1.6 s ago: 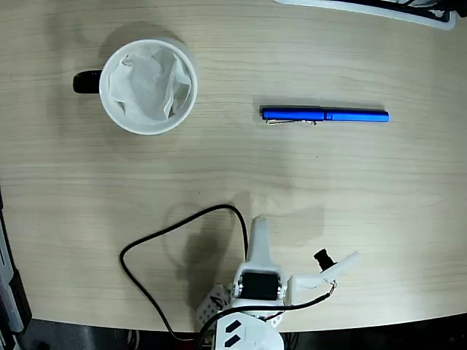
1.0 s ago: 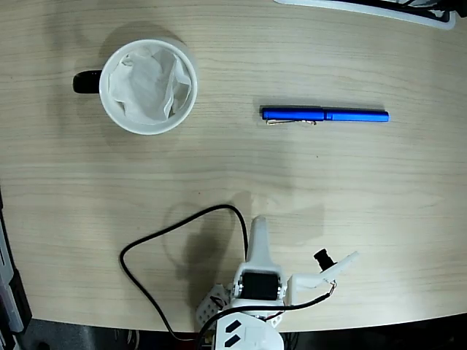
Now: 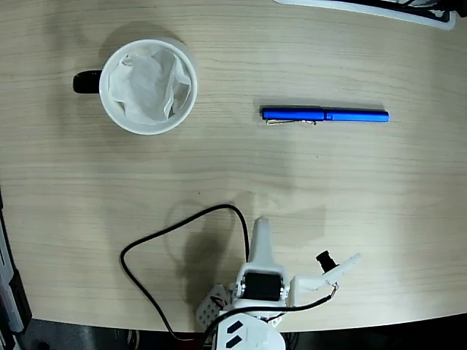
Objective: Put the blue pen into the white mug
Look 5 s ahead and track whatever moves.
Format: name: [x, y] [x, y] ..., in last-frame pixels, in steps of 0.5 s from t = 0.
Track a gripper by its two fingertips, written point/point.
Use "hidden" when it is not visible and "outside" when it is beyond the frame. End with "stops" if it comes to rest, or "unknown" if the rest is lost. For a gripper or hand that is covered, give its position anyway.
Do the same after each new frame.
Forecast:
blue pen: [325, 114] [325, 114] [325, 114] [325, 114] [325, 114] [325, 114] [325, 114] [326, 115] [331, 118] [336, 121] [310, 133]
white robot gripper: [263, 219]/[260, 223] [283, 199]/[279, 205] [303, 179]/[298, 187] [308, 147]/[302, 163] [311, 124]/[303, 151] [307, 112]/[300, 141] [301, 103]/[296, 132] [297, 97]/[294, 125] [301, 99]/[297, 124] [305, 102]/[300, 123] [271, 116]/[268, 136]

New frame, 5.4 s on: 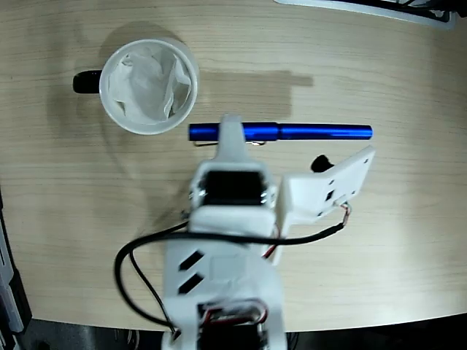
blue pen: [279, 132] [203, 112] [125, 142] [88, 146] [88, 124] [100, 101] [112, 79] [121, 61] stops
white robot gripper: [231, 117]/[230, 136] [149, 106]/[145, 127] [82, 149]/[75, 168] [63, 153]/[51, 174] [70, 133]/[57, 153] [79, 160]/[70, 176] [88, 187]/[84, 198] [109, 208]/[108, 216] [177, 211]/[175, 217] [245, 213]/[241, 218] [257, 215]/[254, 219]

